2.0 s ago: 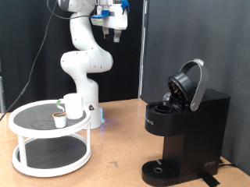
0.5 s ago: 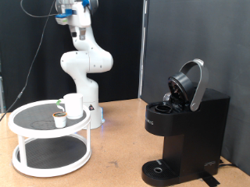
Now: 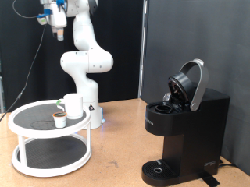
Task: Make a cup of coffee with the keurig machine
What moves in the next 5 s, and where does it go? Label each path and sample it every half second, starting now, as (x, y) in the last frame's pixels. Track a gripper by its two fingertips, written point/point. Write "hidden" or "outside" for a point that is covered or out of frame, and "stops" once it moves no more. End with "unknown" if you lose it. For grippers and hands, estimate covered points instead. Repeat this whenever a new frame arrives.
gripper: (56, 38)/(59, 40) (46, 37)/(47, 38) (45, 38)/(47, 39) (48, 48)/(56, 48) (51, 56)/(60, 56) (54, 65)/(64, 65) (57, 78)/(67, 80) (56, 86)/(66, 89) (53, 93)/(63, 97) (53, 102)/(63, 106) (53, 108)/(63, 113)

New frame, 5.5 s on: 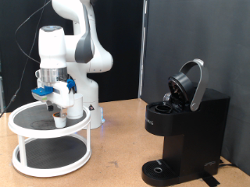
white coffee pod with orange rim: (60, 120) (60, 120) (60, 120) (60, 120) (61, 117) (63, 110) (65, 103) (88, 93) (106, 86) (123, 79) (140, 78)
gripper: (52, 111)/(61, 117) (52, 113)/(61, 118) (53, 114)/(62, 120) (56, 115)/(66, 121) (59, 116)/(64, 119) (62, 110)/(67, 113) (63, 100)/(69, 101) (84, 92)/(88, 91) (100, 86)/(105, 85) (121, 78)/(125, 75) (137, 76)/(142, 74)

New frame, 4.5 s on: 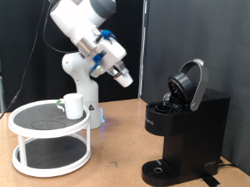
white coffee pod with orange rim: (123, 79) (140, 78) (146, 76) (151, 79) (152, 84) (154, 91) (157, 97) (162, 99) (163, 101) (160, 101) (159, 102)
gripper: (121, 78)/(125, 75) (137, 76)/(142, 74) (143, 75)/(148, 73) (149, 77)/(153, 77) (148, 80)/(153, 80) (151, 89)/(156, 89) (154, 95)/(160, 95) (158, 97)/(164, 97) (160, 98)/(166, 99) (157, 99)/(162, 100) (156, 100)/(161, 101)

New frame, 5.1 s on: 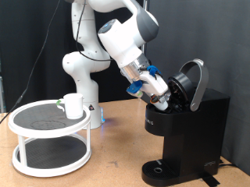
white coffee pod with orange rim: (159, 102) (162, 105) (163, 108) stops
gripper: (156, 100)/(161, 101) (158, 101)/(164, 103) (160, 103)/(167, 105) (157, 98)/(168, 102) (152, 91)/(163, 93) (155, 78)/(164, 78) (156, 61)/(165, 59) (162, 54)/(170, 52) (180, 47)/(192, 46) (191, 46)/(204, 44) (198, 44)/(211, 44)

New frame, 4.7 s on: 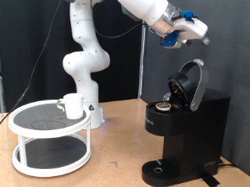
black keurig lid with silver handle: (188, 84) (188, 84) (188, 84) (188, 84) (188, 84) (188, 84) (185, 85) (181, 87) (178, 89) (176, 92) (173, 95)
gripper: (191, 44)/(204, 44) (204, 44)/(219, 44) (212, 44)/(228, 44) (215, 47)/(226, 48) (216, 51)/(217, 52) (210, 60)/(210, 60) (204, 63)/(204, 63) (196, 61)/(196, 61) (182, 69)/(182, 69) (173, 74)/(173, 74) (166, 78)/(166, 78)

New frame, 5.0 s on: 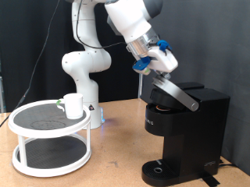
black keurig lid with silver handle: (173, 95) (172, 99) (171, 101) stops
gripper: (166, 78)/(166, 78) (158, 86)/(158, 86) (155, 91)/(155, 91) (152, 99)/(152, 99) (157, 93)/(157, 93) (160, 72)/(160, 72) (150, 72)/(150, 72) (139, 72)/(139, 72) (129, 73)/(129, 73) (109, 69)/(109, 69) (100, 71)/(100, 71)

